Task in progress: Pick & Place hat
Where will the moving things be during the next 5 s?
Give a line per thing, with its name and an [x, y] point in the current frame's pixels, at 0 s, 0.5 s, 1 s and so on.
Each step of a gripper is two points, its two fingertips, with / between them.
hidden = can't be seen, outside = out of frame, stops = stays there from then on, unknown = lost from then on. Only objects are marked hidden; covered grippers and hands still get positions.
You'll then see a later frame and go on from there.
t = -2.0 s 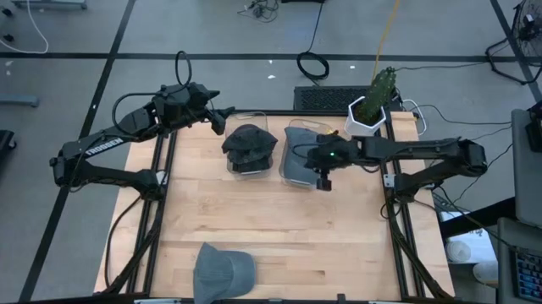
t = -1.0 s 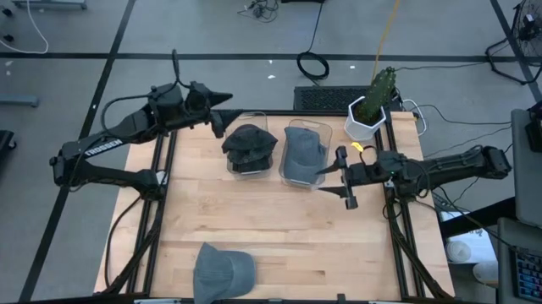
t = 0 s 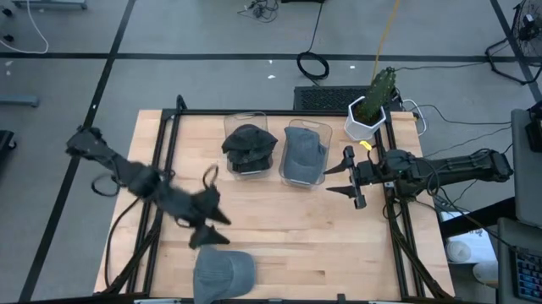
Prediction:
blue-gray baseball cap: [223, 274] [223, 274] [223, 274] [237, 267] [268, 257] [279, 264] [282, 266] [290, 271] stops
robot's left gripper: [232, 225]/[230, 244] [197, 282]/[216, 285] [188, 283]/[209, 284] [221, 274]/[237, 275] [253, 256]/[265, 267] [246, 249]/[261, 256] [264, 261]/[277, 268] [274, 270]/[284, 279] [269, 256]/[274, 275] [272, 252]/[273, 277] [279, 258]/[277, 283]
robot's right gripper: [327, 189]/[324, 175] [330, 200]/[325, 186] [336, 204]/[329, 190] [336, 204]/[329, 191] [336, 204]/[329, 191] [334, 205]/[327, 192] stops

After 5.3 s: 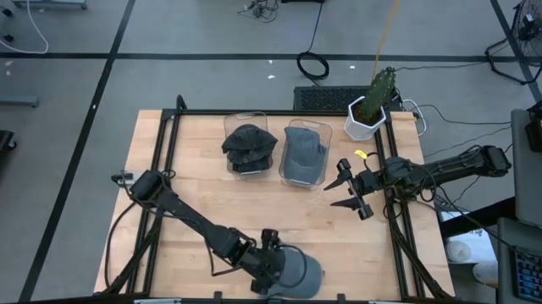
blue-gray baseball cap: [290, 271] [290, 271] [291, 271] [293, 270] [296, 269] [296, 269] [296, 267] [293, 249] [275, 186] [278, 171] [282, 173]
robot's left gripper: [284, 252]/[280, 277] [283, 238]/[274, 257] [288, 241]/[277, 258] [291, 241]/[287, 247] [292, 238]/[288, 243] [299, 244]/[288, 253] [298, 246]/[292, 252] [294, 233]/[294, 233] [274, 185]/[274, 185] [272, 170]/[272, 170] [274, 170]/[274, 170]
robot's right gripper: [330, 204]/[324, 191] [330, 204]/[324, 191] [329, 203]/[324, 189] [329, 203]/[324, 190] [329, 203]/[323, 190] [329, 203]/[323, 190] [329, 204]/[323, 190] [325, 197]/[321, 184] [313, 184]/[313, 175] [299, 195]/[297, 188] [290, 194]/[287, 187]

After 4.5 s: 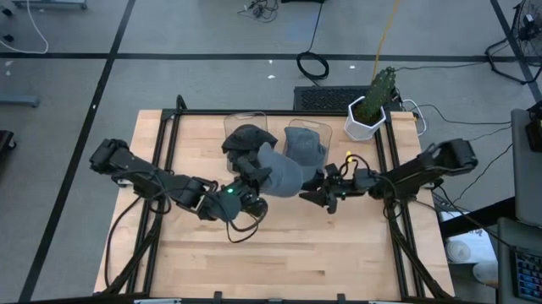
blue-gray baseball cap: [278, 171] [282, 173] [286, 160] [289, 146] [295, 136] [307, 146] [310, 152] [308, 152] [298, 161] [283, 177] [281, 180]
robot's left gripper: [272, 170]/[272, 170] [274, 170]/[274, 170] [274, 170]/[274, 171] [239, 143]/[254, 157] [252, 164]/[266, 180] [294, 170]/[300, 185] [305, 156]/[308, 173] [312, 157]/[312, 174] [306, 180]/[306, 181] [279, 192]/[279, 192] [283, 200]/[283, 200]
robot's right gripper: [299, 195]/[297, 188] [290, 194]/[287, 187] [293, 198]/[293, 198] [290, 187]/[290, 187] [308, 154]/[308, 154] [321, 168]/[321, 168] [331, 172]/[331, 172] [325, 171]/[325, 171] [299, 185]/[298, 177] [298, 184]/[299, 175] [319, 161]/[323, 153]

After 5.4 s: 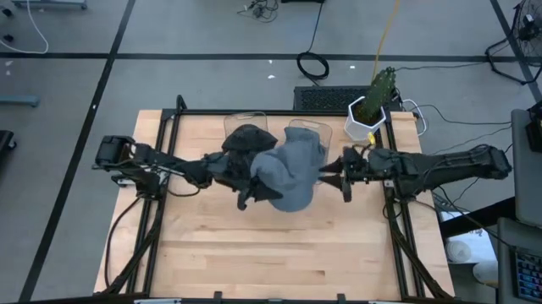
blue-gray baseball cap: [286, 176] [286, 180] [285, 185] [286, 184] [288, 182] [290, 180] [298, 160] [307, 145] [306, 150] stops
robot's left gripper: [283, 195]/[283, 196] [281, 204]/[280, 204] [277, 205]/[276, 206] [279, 204]/[278, 204] [281, 202]/[281, 202] [282, 200]/[282, 201] [253, 180]/[249, 183] [240, 178]/[237, 183] [249, 175]/[246, 179] stops
robot's right gripper: [319, 176]/[320, 169] [315, 191]/[311, 185] [318, 196]/[313, 190] [312, 196]/[306, 191] [309, 198]/[303, 193] [305, 195]/[305, 195] [308, 183]/[308, 183] [307, 165]/[307, 165] [311, 169]/[311, 169] [303, 169]/[303, 169] [305, 171]/[308, 165]

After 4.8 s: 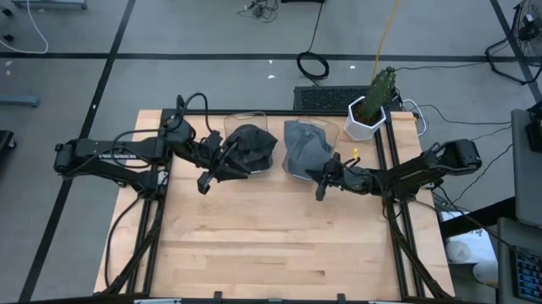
robot's left gripper: [251, 172]/[248, 176] [251, 172]/[248, 176] [251, 172]/[248, 177] [251, 173]/[248, 177] [251, 177]/[248, 181] [251, 177]/[248, 181] [249, 187]/[246, 192] [224, 198]/[221, 202] [212, 200]/[210, 205] [213, 202]/[210, 206] [215, 197]/[212, 202]
robot's right gripper: [305, 171]/[306, 169] [312, 162]/[318, 152] [322, 149]/[330, 140] [307, 156]/[308, 155] [316, 165]/[316, 165] [318, 156]/[318, 156] [340, 169]/[340, 169] [343, 182]/[343, 182] [343, 194]/[343, 194] [345, 189]/[345, 189] [343, 167]/[343, 167]

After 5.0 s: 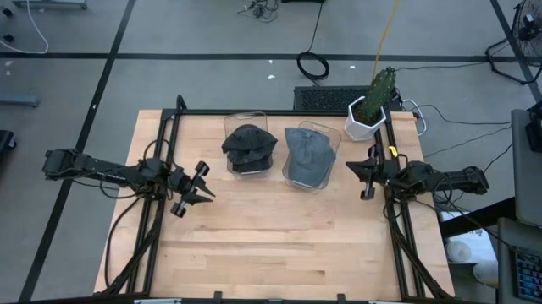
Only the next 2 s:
robot's left gripper: [215, 197]/[212, 202] [222, 188]/[220, 192] [218, 183]/[217, 187] [213, 179]/[212, 183] [213, 178]/[212, 182]

